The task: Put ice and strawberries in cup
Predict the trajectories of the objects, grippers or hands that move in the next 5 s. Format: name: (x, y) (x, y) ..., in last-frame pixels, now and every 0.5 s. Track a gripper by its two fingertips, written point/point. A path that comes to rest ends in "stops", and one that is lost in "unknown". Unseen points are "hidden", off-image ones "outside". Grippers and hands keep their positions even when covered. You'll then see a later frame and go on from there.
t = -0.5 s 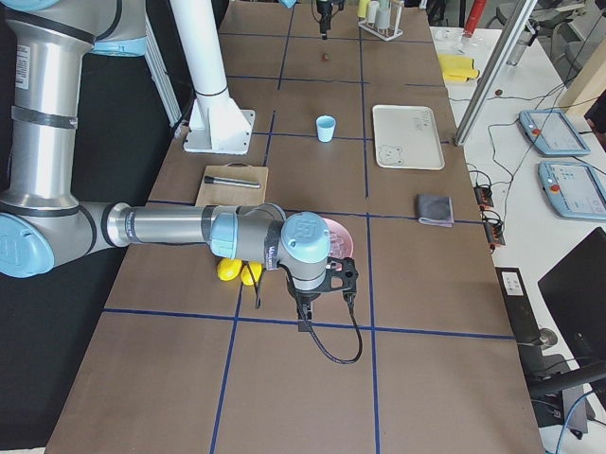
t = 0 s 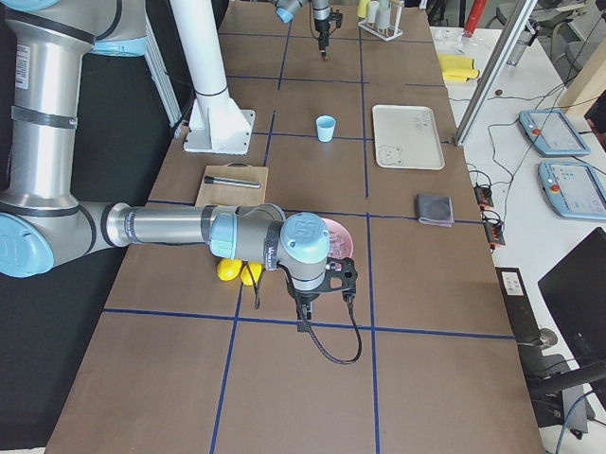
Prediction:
small red strawberry: (325, 57) (325, 57) (325, 57) (325, 57) (324, 55) (324, 52) (322, 42) (320, 32) (322, 50) (327, 86) (329, 108)
robot's left gripper: (325, 46)/(322, 55) (326, 49)/(323, 58) (327, 50)/(324, 59) (327, 53)/(324, 59) (326, 55)/(325, 58) (325, 53)/(323, 55) (323, 37)/(322, 40) (325, 19)/(324, 23) (314, 50)/(313, 54) (323, 91)/(323, 96) (331, 110)/(331, 115)

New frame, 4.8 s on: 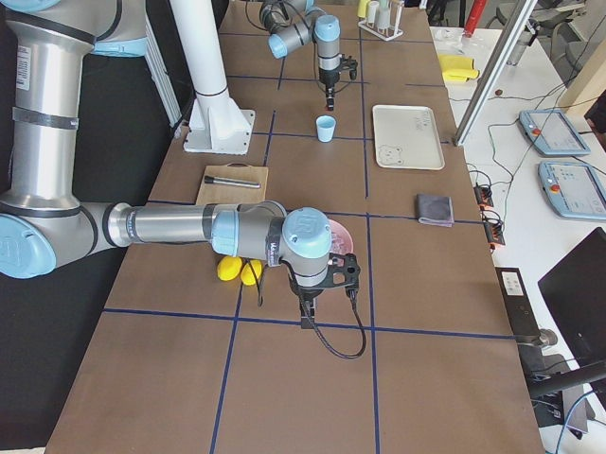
robot's left gripper: (329, 106)/(329, 110) (331, 112)/(331, 116) (331, 105)/(331, 118) (333, 98)/(331, 111) (348, 62)/(344, 73) (363, 17)/(357, 27) outside/(346, 3) outside outside stops

